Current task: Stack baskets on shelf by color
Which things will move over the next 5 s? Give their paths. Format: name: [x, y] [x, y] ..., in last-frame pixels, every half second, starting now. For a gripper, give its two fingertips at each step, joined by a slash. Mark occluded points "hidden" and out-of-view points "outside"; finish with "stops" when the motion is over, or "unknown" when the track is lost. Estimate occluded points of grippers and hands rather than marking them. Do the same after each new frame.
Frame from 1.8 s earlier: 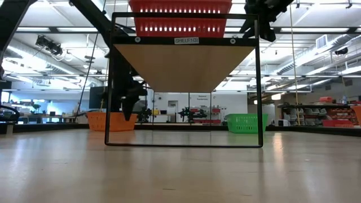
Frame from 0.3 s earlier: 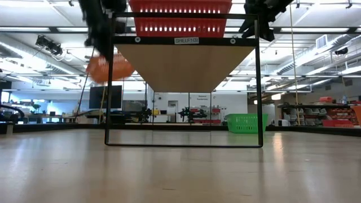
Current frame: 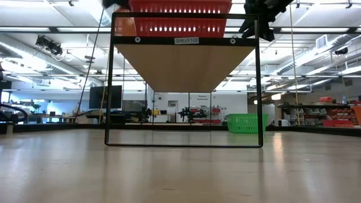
orange plastic basket: [138, 29] [168, 20] hidden hidden hidden hidden hidden hidden hidden hidden hidden
robot's left gripper: [132, 19]/[132, 19] [170, 3]/[170, 2] [178, 25]/[178, 24] [177, 26]/[177, 25] [172, 31]/[173, 28] [172, 32]/[172, 31] [172, 27]/[173, 27] [177, 14]/[177, 14] [174, 34]/[174, 33] [172, 37]/[172, 35] [174, 16]/[175, 15]
robot's right gripper: [239, 32]/[241, 37] [250, 35]/[252, 41] [260, 25]/[262, 31] [264, 21]/[266, 27] [266, 21]/[268, 27] [266, 21]/[268, 27] [266, 22]/[267, 28] [266, 22]/[267, 28] [266, 22]/[267, 28] [266, 23]/[267, 28] [277, 29]/[278, 34]

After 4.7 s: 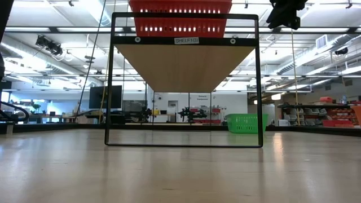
orange plastic basket: [360, 116] [360, 116] [360, 116] [360, 116] [360, 116] [360, 116] [360, 116] [358, 109] [325, 80] [245, 28] [196, 20]
robot's left gripper: [170, 36]/[170, 34] [173, 9]/[174, 7] [173, 0]/outside [167, 6]/[167, 6] [159, 15]/[159, 15] [161, 12]/[161, 12] [164, 9]/[164, 8] [162, 10]/[163, 9] [162, 10]/[162, 10] [162, 10]/[162, 10] [157, 19]/[157, 18]
robot's right gripper: [266, 23]/[267, 28] [287, 31]/[290, 37] [304, 16]/[309, 31] [334, 25]/[341, 42] outside outside outside outside [352, 72]/[352, 72] [237, 23]/[237, 23] [191, 18]/[191, 18]

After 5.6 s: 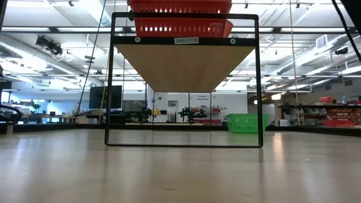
robot's right gripper: [195, 21]/[195, 21] [194, 23]/[194, 24] [189, 23]/[189, 24] [188, 23]/[189, 28] [209, 21]/[211, 27] [236, 50]/[237, 53] [221, 61]/[223, 64] [216, 63]/[216, 64] [239, 53]/[239, 56] [251, 69]/[257, 71] [253, 101]/[262, 103]

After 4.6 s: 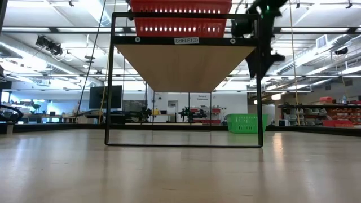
green plastic basket: [246, 123] [246, 123] [246, 123] [251, 122] [247, 93] [235, 48] [214, 34] hidden hidden hidden hidden
robot's left gripper: [155, 18]/[155, 18] [155, 17]/[155, 17] [155, 17]/[155, 17] [160, 11]/[160, 10] [166, 4]/[166, 3] outside outside [192, 6]/[188, 6] [185, 14]/[184, 14] [185, 15]/[185, 15] [182, 20]/[182, 20]
robot's right gripper: [252, 78]/[259, 80] [253, 105]/[263, 107] [255, 117]/[264, 119] [263, 122]/[264, 122] [256, 92]/[257, 92] [241, 45]/[241, 45] [217, 37]/[217, 37] [205, 23]/[205, 23] [202, 16]/[202, 17] [192, 5]/[193, 14] outside/[198, 11]

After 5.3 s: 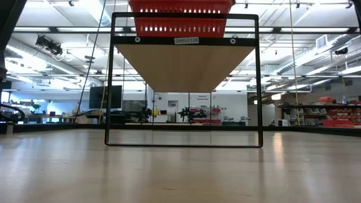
robot's left gripper: [186, 24]/[186, 24] [187, 39]/[187, 39] [182, 43]/[182, 43] [182, 43]/[182, 42] [184, 42]/[185, 41] [186, 40]/[186, 40] [183, 33]/[183, 33] [162, 27]/[162, 27] [156, 12]/[156, 12] [183, 30]/[183, 30] [188, 46]/[188, 46]
robot's right gripper: outside/[206, 4] outside/[221, 1] outside/[223, 1] outside/[223, 1] outside/[223, 2] outside/[223, 2] outside/[225, 5] outside/[226, 6] stops

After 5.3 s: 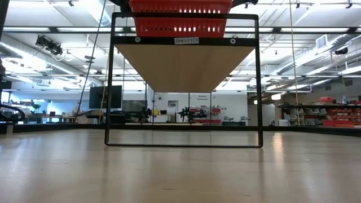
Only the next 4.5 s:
robot's left gripper: [185, 50]/[185, 49] [184, 54]/[184, 53] [183, 55]/[183, 55] [180, 66]/[181, 65] [183, 64]/[183, 63] [180, 58]/[180, 57] [181, 55]/[182, 54] [174, 29]/[175, 27] outside outside
robot's right gripper: outside/[228, 8] outside/[228, 8] outside/[228, 7] outside/[227, 6] outside/[227, 6] outside/[227, 6] outside/[227, 6] outside/[241, 10] outside/[260, 4] outside

